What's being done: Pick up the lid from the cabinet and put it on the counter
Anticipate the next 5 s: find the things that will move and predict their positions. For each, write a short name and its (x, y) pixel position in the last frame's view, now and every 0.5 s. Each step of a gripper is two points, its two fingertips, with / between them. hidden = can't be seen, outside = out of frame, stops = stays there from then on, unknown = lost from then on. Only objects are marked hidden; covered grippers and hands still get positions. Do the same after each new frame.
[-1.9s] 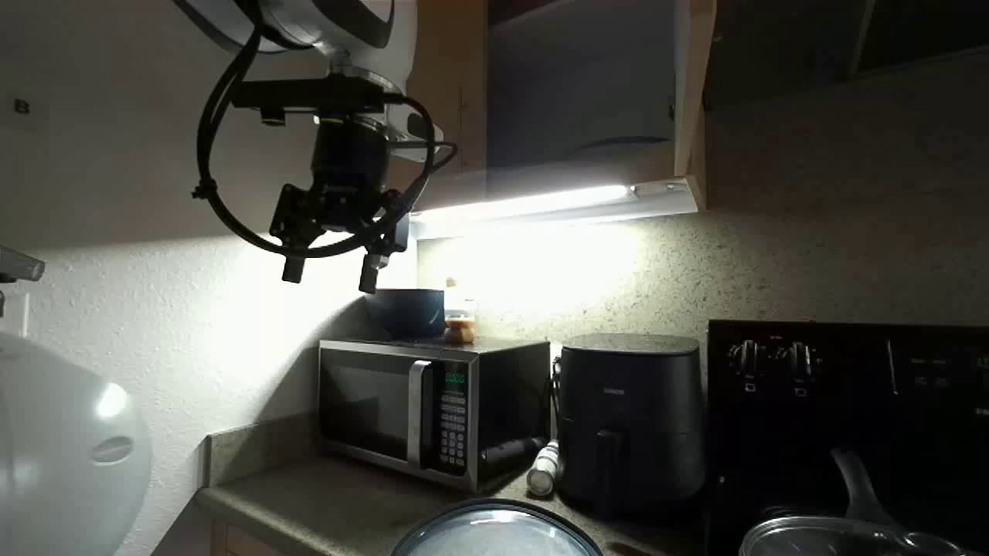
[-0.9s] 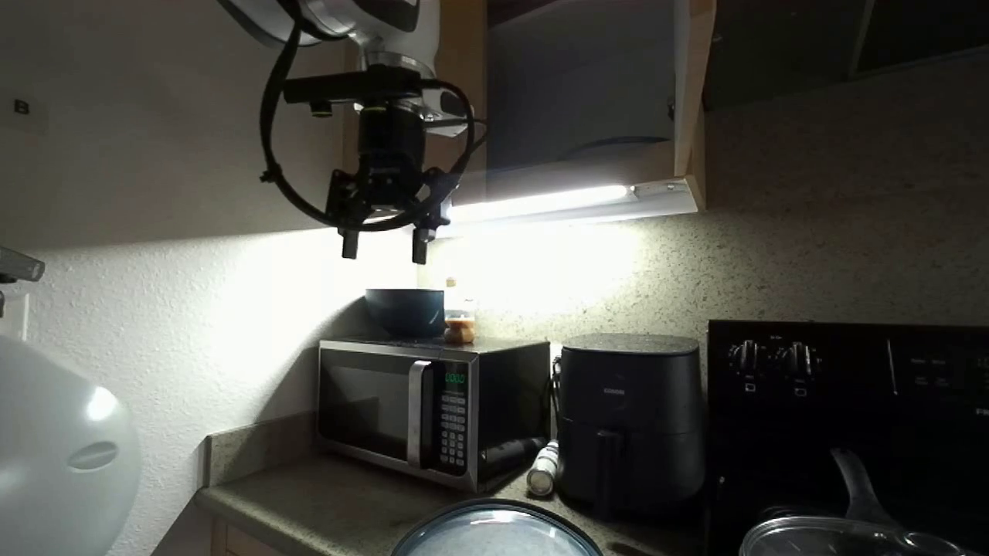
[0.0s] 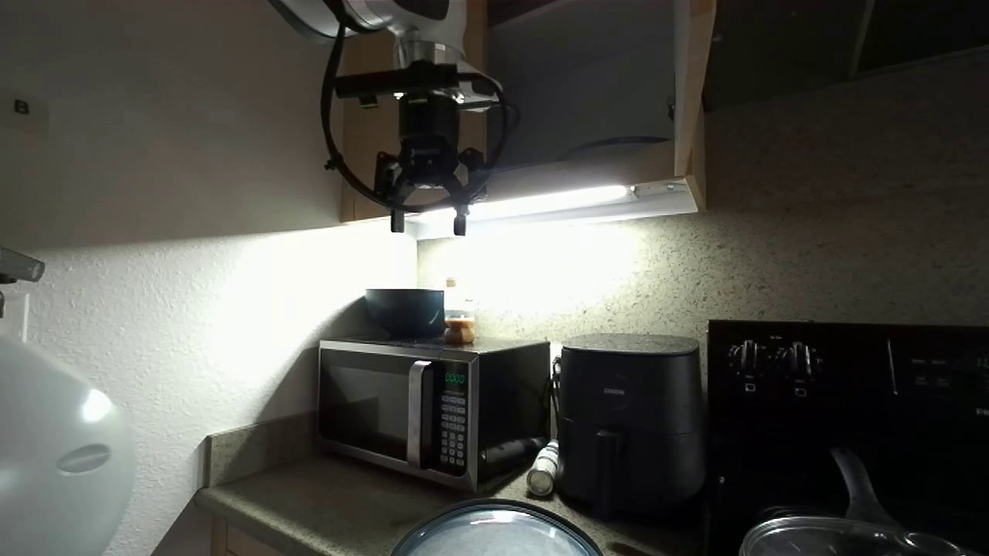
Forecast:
gripper: (459, 235)/(402, 233) (507, 206)/(459, 200) (518, 200)/(472, 195) (551, 161)/(508, 157) (575, 119)/(535, 117) (570, 129)/(536, 121) (574, 134)/(543, 123) (550, 145)/(533, 121) (542, 162)/(536, 133) (565, 156)/(559, 125) (582, 152)/(575, 121)

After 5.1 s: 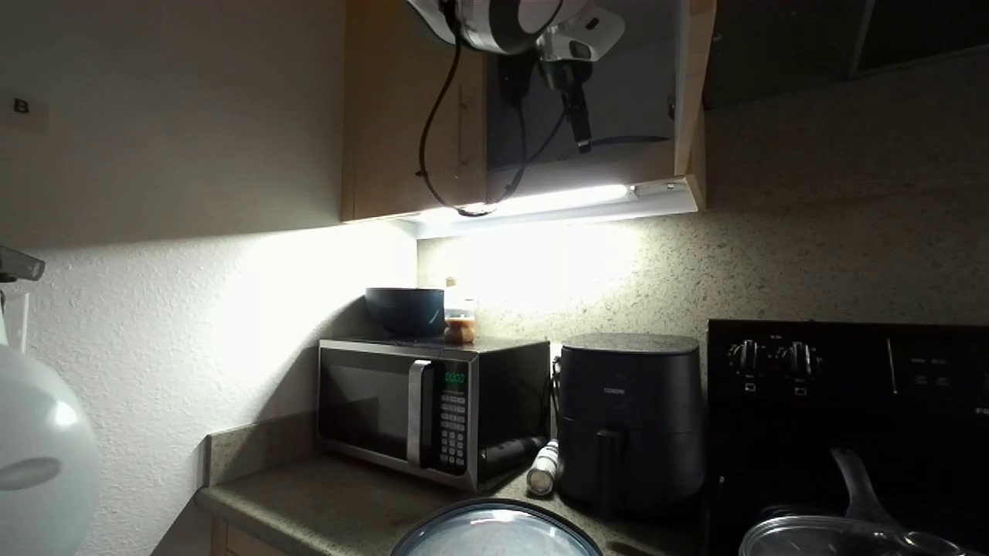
round translucent blue lid: (615, 159) (615, 159) (620, 153) (610, 142) (574, 121) (550, 104) (541, 108) (470, 129) (454, 153) (451, 177) (451, 214)
gripper: (584, 152)/(577, 122) (589, 160)/(583, 136) (585, 158)/(582, 148) (564, 144)/(563, 140) (520, 122)/(519, 119) (494, 98)/(494, 95) (490, 108)/(489, 105) (415, 128)/(413, 125) (382, 143)/(381, 140) (390, 154)/(389, 152) (399, 221)/(399, 219)

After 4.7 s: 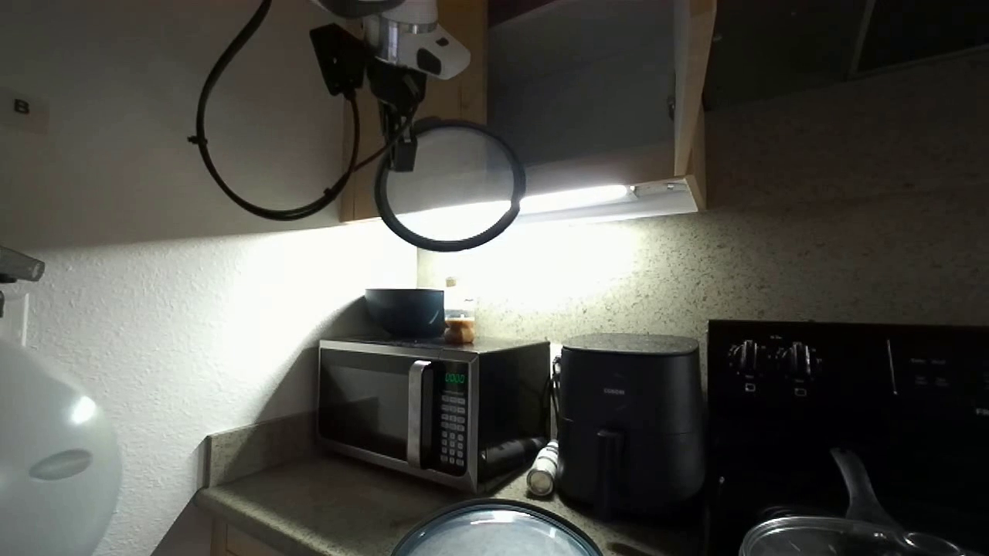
round translucent blue lid: (450, 185) (451, 228) (452, 272) (447, 317) (436, 392) (431, 433) (451, 450) (463, 466) (458, 481) (459, 523) (462, 544)
gripper: (395, 174)/(394, 171) (399, 242)/(399, 240) (397, 266)/(397, 264) (392, 287)/(392, 284) (377, 358)/(378, 355) (372, 377)/(375, 373) (387, 389)/(389, 386) (416, 406)/(421, 399) (417, 404)/(433, 380) (415, 407)/(438, 371) (415, 406)/(438, 370)

